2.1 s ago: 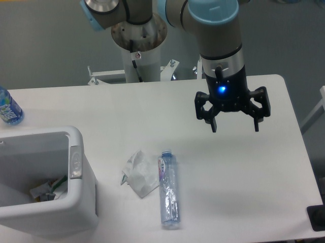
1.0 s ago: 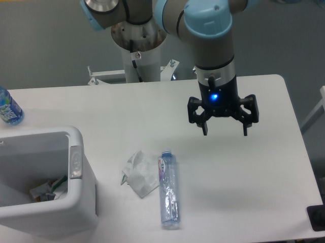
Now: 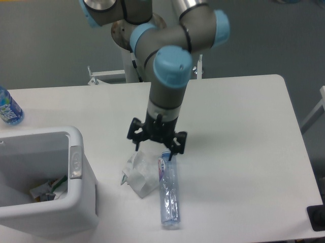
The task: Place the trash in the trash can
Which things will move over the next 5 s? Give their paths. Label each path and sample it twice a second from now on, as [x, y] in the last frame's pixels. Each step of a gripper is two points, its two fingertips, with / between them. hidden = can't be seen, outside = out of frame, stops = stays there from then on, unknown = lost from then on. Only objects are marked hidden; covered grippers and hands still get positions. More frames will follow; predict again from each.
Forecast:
crumpled white wrapper: [141, 174] [141, 174] [141, 174] [141, 175] [140, 175] [141, 175] [145, 172] [140, 166] [97, 167] [55, 168] [50, 176]
gripper: [167, 157]/[137, 148] [156, 172]/[128, 164] [158, 180]/[131, 173] [150, 185]/[131, 181] [141, 181]/[140, 181] [133, 174]/[133, 174] [141, 166]/[141, 166] [143, 154]/[143, 154] [80, 149]/[80, 149] [40, 156]/[40, 156] [63, 165]/[20, 147]

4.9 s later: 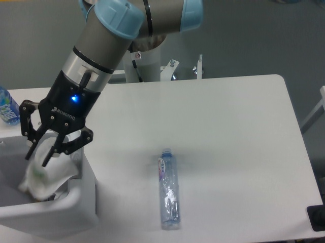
crumpled white wrapper: [48, 172] [53, 184] stops
gripper: [54, 165]/[24, 152] [90, 165]/[46, 149] [182, 168]/[142, 162] [230, 171]/[191, 169] [244, 182]/[205, 181] [229, 199]/[193, 196] [206, 205]/[174, 201] [192, 210]/[161, 207] [188, 212]/[159, 210] [184, 214]/[155, 212] [184, 214]/[155, 212]

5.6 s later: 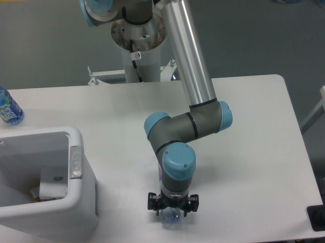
crumpled white wrapper: [53, 184] [53, 184] [53, 184] [53, 184] [53, 184] [53, 184] hidden hidden hidden hidden [57, 189]
clear empty plastic bottle: [169, 190] [170, 190] [171, 189] [173, 190] [176, 192] [180, 194] [113, 185] [51, 178] [26, 189] [40, 184] [30, 192]
gripper: [185, 213]/[160, 212] [183, 214]/[162, 213] [182, 214]/[164, 213] [182, 215]/[166, 214] [197, 220]/[176, 221] [201, 223]/[174, 223] [140, 206]/[108, 201] [60, 207]/[26, 199] [36, 221]/outside [52, 213]/outside [174, 194]/[122, 195]

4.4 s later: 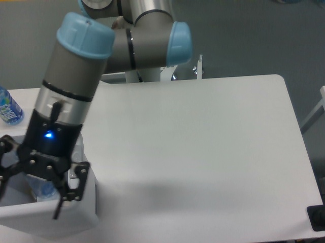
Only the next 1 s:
clear empty plastic bottle: [41, 183] [31, 191] [26, 195]
gripper: [47, 214]/outside [162, 198]/[110, 198] [231, 158]/[184, 158]

